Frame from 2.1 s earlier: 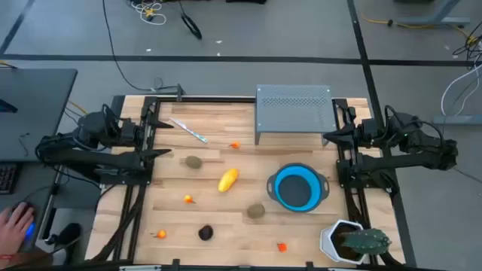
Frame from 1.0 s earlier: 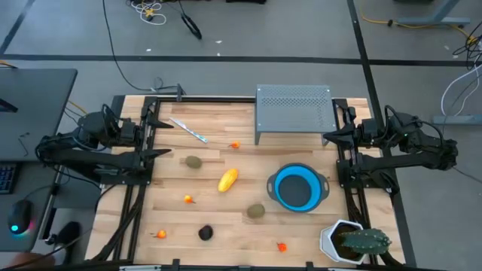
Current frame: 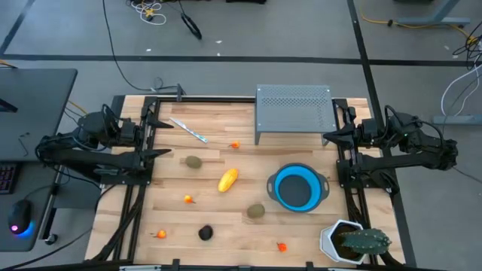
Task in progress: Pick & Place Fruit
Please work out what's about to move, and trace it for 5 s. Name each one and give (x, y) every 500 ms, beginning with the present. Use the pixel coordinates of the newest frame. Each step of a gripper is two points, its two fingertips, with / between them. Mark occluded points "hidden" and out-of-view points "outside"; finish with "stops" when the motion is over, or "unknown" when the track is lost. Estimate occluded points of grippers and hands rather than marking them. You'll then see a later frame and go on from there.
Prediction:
robot's left gripper: (175, 128)/(172, 150) (175, 128)/(172, 150) (175, 128)/(172, 150) (175, 128)/(172, 150) (175, 128)/(172, 150) (175, 128)/(172, 150) (175, 128)/(172, 150) (172, 123)/(170, 147) (188, 123)/(189, 144) (197, 128)/(197, 147) (196, 114)/(204, 129)
robot's right gripper: (322, 136)/(322, 136) (322, 136)/(322, 136) (322, 136)/(322, 136) (322, 136)/(322, 136) (322, 136)/(322, 136) (322, 136)/(322, 136) (322, 136)/(322, 136) (323, 134)/(323, 134) (315, 135)/(315, 135) (287, 148)/(287, 145) (287, 164)/(288, 157)

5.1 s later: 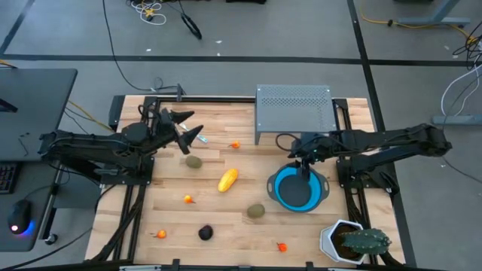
blue and gray colander: (298, 187) (298, 187) (298, 188) (298, 189) (298, 190) (294, 191) (283, 183) (289, 149) (297, 117) (307, 100) (308, 98)
robot's left gripper: (195, 113)/(204, 126) (201, 114)/(211, 126) (213, 126)/(217, 142) stops
robot's right gripper: (288, 166)/(289, 157) (287, 167)/(288, 156) (289, 169)/(290, 159) (293, 172)/(294, 165) (292, 173)/(292, 170) (291, 172)/(291, 171) (282, 167)/(282, 166) (289, 133)/(290, 132) (308, 99)/(309, 99) (324, 93)/(325, 92) (323, 92)/(324, 92)

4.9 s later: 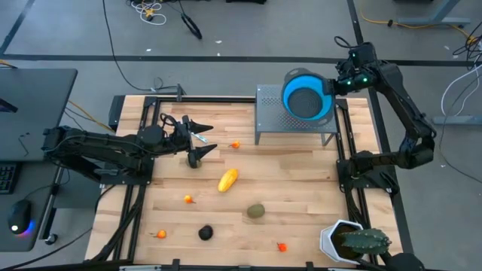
robot's right gripper: (323, 92)/(324, 92) (324, 94)/(325, 94) (325, 96)/(326, 96) (324, 96)/(328, 95) (323, 95)/(330, 93) (326, 85)/(335, 81) (304, 95)/(309, 88) (279, 138)/(279, 128) (270, 173)/(269, 162) (259, 201)/(254, 187) (254, 211)/(250, 194)

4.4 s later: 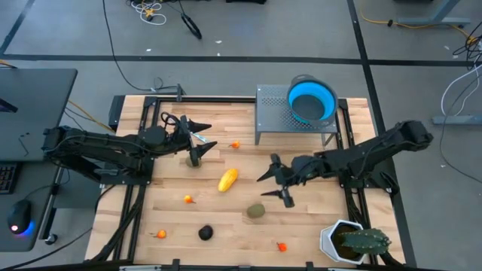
brown kiwi: (256, 211) (256, 211) (256, 211) (256, 211) (256, 211) (261, 201) (284, 155) (307, 110) (307, 98) (302, 101) (300, 101)
robot's left gripper: (212, 126)/(217, 142) (212, 127)/(217, 144) (212, 127)/(217, 144) (212, 132)/(217, 147) (212, 132)/(217, 148) (212, 133)/(217, 148) (212, 133)/(217, 148) (213, 133)/(217, 149) (213, 133)/(217, 149) (212, 133)/(217, 149) (216, 148)/(218, 163)
robot's right gripper: (261, 196)/(257, 182) (254, 209)/(250, 193) (255, 217)/(250, 198) (253, 220)/(249, 201) (255, 217)/(252, 201) (254, 211)/(252, 200) (279, 145)/(287, 134) (305, 105)/(316, 97) (302, 105)/(316, 95) (275, 135)/(280, 118) (262, 175)/(262, 158)

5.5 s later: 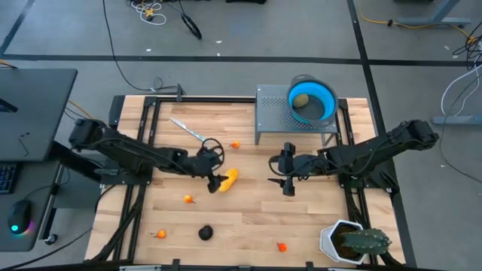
yellow oblong fruit: (228, 180) (228, 180) (224, 178) (231, 177) (238, 175) (244, 174) (248, 174) (250, 174) (253, 168) (271, 140) (289, 112)
robot's left gripper: (223, 163)/(229, 178) (222, 164)/(232, 179) (222, 167)/(232, 182) (222, 171)/(229, 184) (233, 172)/(236, 183) (246, 165)/(248, 177) (250, 166)/(252, 179) (250, 166)/(252, 180) (249, 164)/(252, 180) (237, 156)/(243, 176) (241, 171)/(244, 193)
robot's right gripper: (268, 180)/(269, 162) (269, 181)/(270, 163) (269, 181)/(269, 163) (269, 180)/(269, 163) (268, 180)/(268, 163) (258, 181)/(258, 163) (254, 181)/(254, 164) (253, 179)/(254, 167) (253, 177)/(254, 167) (262, 156)/(265, 147) (289, 118)/(297, 112)

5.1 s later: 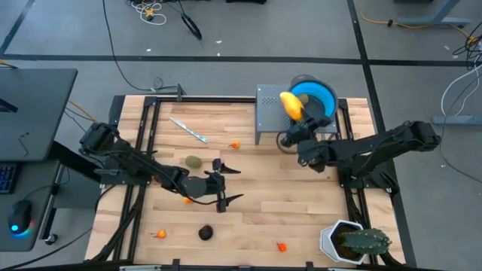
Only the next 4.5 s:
yellow oblong fruit: (293, 107) (305, 104) (312, 103) (315, 105) stops
robot's left gripper: (241, 172)/(243, 193) (238, 166)/(243, 187) (235, 160)/(242, 180) (231, 143)/(240, 157) (229, 134)/(236, 147) (229, 133)/(237, 143) (234, 136)/(240, 147) (236, 138)/(241, 150) (236, 142)/(239, 149) (242, 145)/(243, 151)
robot's right gripper: (293, 114)/(301, 108) (306, 105)/(317, 99) (299, 109)/(315, 99) (271, 165)/(273, 147) (275, 186)/(272, 169) (273, 184)/(271, 167) (273, 184)/(271, 167) (272, 185)/(270, 168) (272, 185)/(270, 168) (265, 174)/(268, 158)

